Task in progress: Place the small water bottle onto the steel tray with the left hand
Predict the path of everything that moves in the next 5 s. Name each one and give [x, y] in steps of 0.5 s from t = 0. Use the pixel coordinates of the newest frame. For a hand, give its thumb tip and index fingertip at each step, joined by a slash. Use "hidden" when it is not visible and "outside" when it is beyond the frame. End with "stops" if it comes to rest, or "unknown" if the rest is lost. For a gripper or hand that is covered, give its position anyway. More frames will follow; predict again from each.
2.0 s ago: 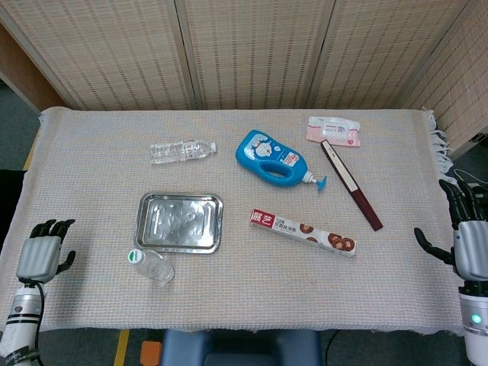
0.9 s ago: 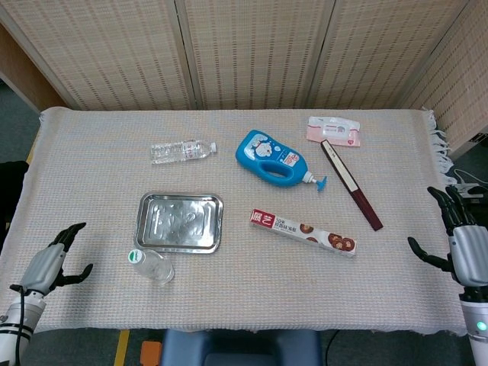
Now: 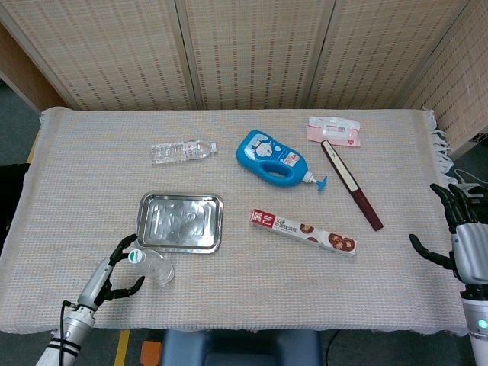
clear water bottle with green and white cap: [152, 266] [154, 266] [156, 262] [145, 250] [112, 214] [116, 192] [102, 192] [107, 192] [112, 194] [105, 183] [103, 173]
left robot hand: [144, 276]/[136, 235] [159, 278]/[152, 236] [166, 271]/[161, 236] [157, 256]/[156, 234] [122, 218]/[121, 199] [122, 188]/[124, 176] [114, 191]/[112, 175] [116, 189]/[115, 176] [121, 190]/[118, 176] [120, 183]/[114, 165] [119, 174]/[114, 155]
right robot hand: [411, 234]/[431, 184] [410, 233]/[431, 183] [407, 234]/[426, 184] [406, 235]/[424, 185] stops

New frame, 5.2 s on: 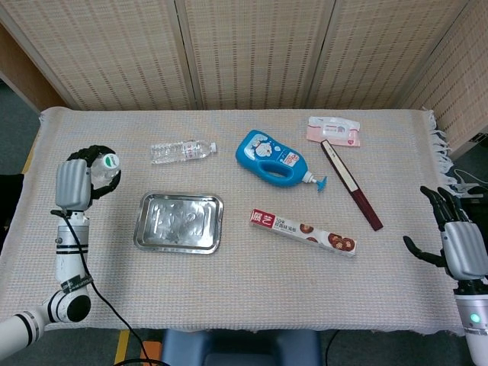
clear water bottle with green and white cap: [104, 171] [135, 192] [154, 189] [158, 199] [152, 205] [152, 209] [155, 211] [159, 212] stops
left robot hand: [120, 171]/[115, 153] [145, 188]/[143, 175] [162, 182]/[159, 169] [166, 191]/[162, 179] [160, 197]/[154, 185] [160, 202]/[146, 183] [164, 206]/[143, 179] [168, 211]/[147, 180] [171, 214]/[155, 180] [171, 213]/[156, 178] [165, 211]/[151, 174]

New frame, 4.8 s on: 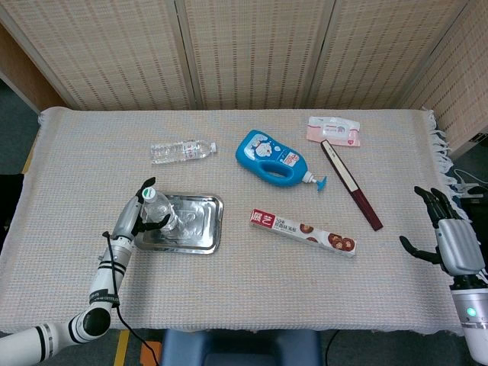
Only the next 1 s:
left robot hand: [169, 213]/[155, 178] [159, 207]/[144, 169] [148, 206]/[133, 166]

